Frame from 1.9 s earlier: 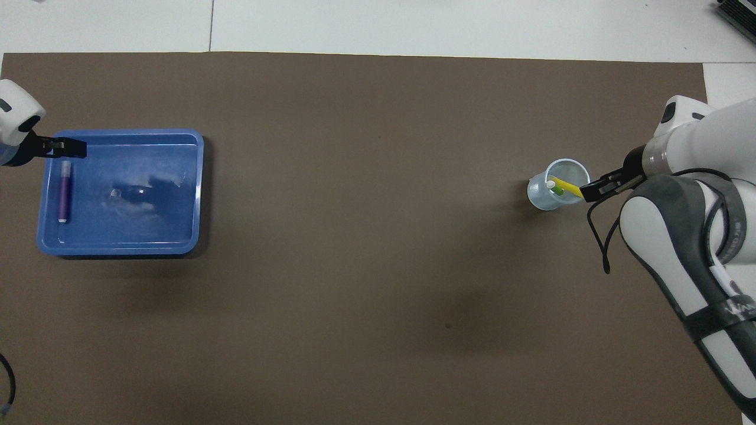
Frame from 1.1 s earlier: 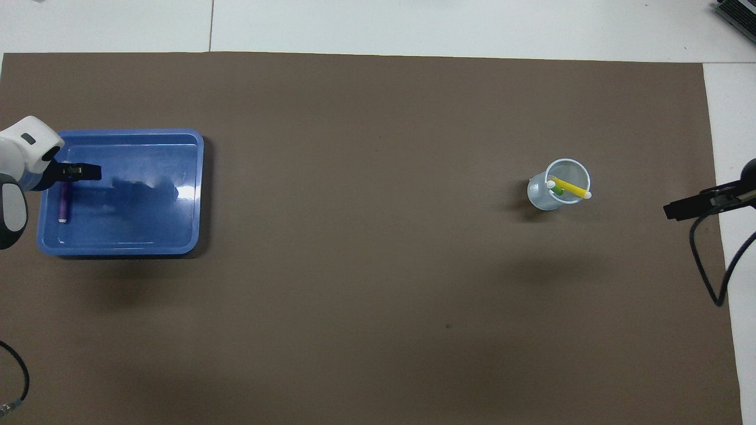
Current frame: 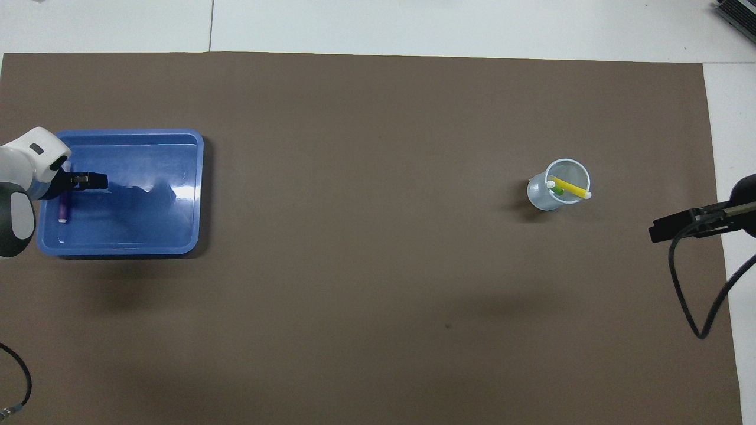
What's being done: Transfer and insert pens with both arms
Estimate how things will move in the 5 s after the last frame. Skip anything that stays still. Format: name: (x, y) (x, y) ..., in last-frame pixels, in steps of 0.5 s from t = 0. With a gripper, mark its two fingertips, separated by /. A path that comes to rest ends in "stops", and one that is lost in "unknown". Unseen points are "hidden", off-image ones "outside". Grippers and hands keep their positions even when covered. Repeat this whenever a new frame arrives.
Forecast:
purple pen: (65, 191) (65, 191) hidden hidden (65, 194) (65, 194) (65, 194) (65, 194) (67, 194) (75, 194) (95, 192)
robot's left gripper: (100, 182)/(56, 185) (101, 185)/(57, 187) (114, 184)/(72, 189) (134, 175)/(91, 182) (98, 174)/(51, 175) (91, 182)/(45, 178) (103, 186)/(59, 182) (95, 187)/(51, 183) (102, 189)/(58, 185) (115, 188)/(72, 188) (131, 175)/(88, 180)

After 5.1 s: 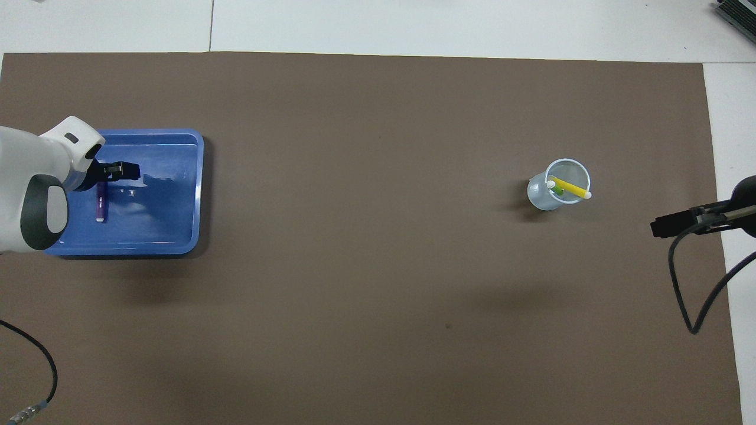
purple pen: (102, 191) (109, 190) (111, 190) (111, 190) (111, 192) (107, 182) (132, 175) (191, 174) (264, 172) (329, 178) (388, 188)
robot's left gripper: (133, 170)/(90, 174) (119, 176)/(75, 180) (118, 184)/(88, 186) (117, 185)/(98, 187) (113, 187)/(105, 188) (109, 177)/(100, 178) (127, 167)/(119, 171) (202, 162)/(196, 169) (264, 163)/(261, 172) (321, 167)/(320, 177) (393, 180)/(393, 190)
robot's right gripper: (716, 218)/(657, 229) (716, 218)/(657, 229) (716, 219)/(657, 229) (715, 219)/(657, 229) (714, 220)/(656, 231) (720, 230)/(661, 240) (721, 231)/(661, 242) (712, 241)/(653, 253) (690, 257)/(640, 264) (657, 230)/(622, 227) (566, 196)/(536, 184)

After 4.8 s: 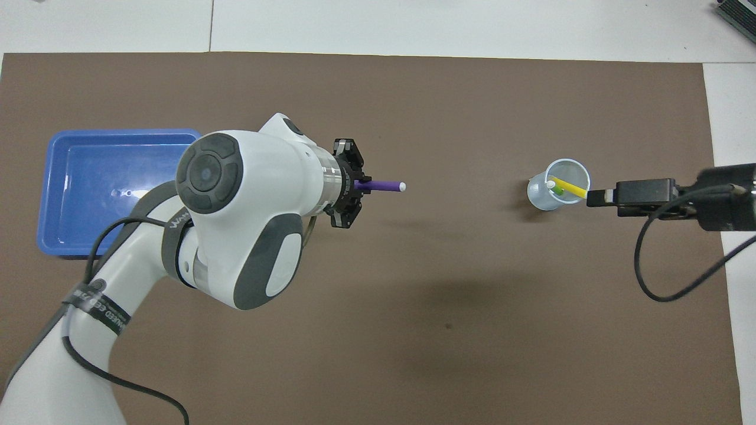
purple pen: (374, 185) (404, 191) (434, 196) (463, 202) (467, 205) (469, 204) (469, 201) (469, 201) (469, 193) (503, 190) (550, 181)
robot's left gripper: (368, 178)/(368, 187) (423, 182)/(423, 192) (436, 182)/(437, 192) (452, 193)/(452, 203) (456, 196)/(456, 206) (456, 195)/(456, 205) (458, 191)/(458, 201) (458, 192)/(459, 201) (453, 176)/(455, 213) (426, 152)/(432, 206) (388, 134)/(394, 187)
robot's right gripper: (615, 208)/(586, 199) (520, 200)/(486, 191) (493, 207)/(468, 202) (492, 203)/(471, 198) (488, 202)/(473, 199) (487, 202)/(474, 199) (486, 201)/(475, 199) (483, 201)/(475, 200) (486, 194)/(479, 192) (520, 189)/(512, 189) (605, 185)/(594, 187)

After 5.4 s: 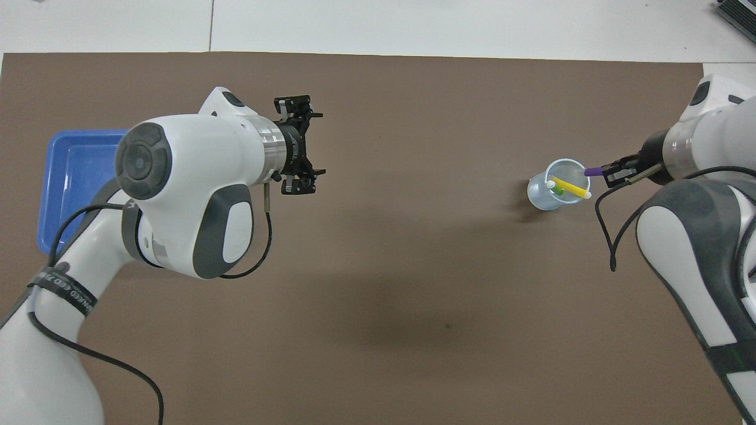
purple pen: (594, 172) (586, 166) (575, 172) (569, 176) stops
robot's left gripper: (316, 114)/(321, 166) (225, 106)/(221, 156) (178, 103)/(165, 151) (160, 122)/(124, 160) (135, 146)/(87, 174) (116, 186)/(56, 206) (117, 195)/(56, 213) (120, 199)/(57, 210) (124, 199)/(61, 208) stops
robot's right gripper: (618, 166)/(607, 170) (603, 158)/(594, 162) (595, 163)/(587, 167) (587, 170)/(578, 174) (606, 165)/(571, 181) (665, 172)/(616, 190) (726, 201)/(668, 215) (702, 218)/(640, 222) (707, 219)/(645, 223) stops

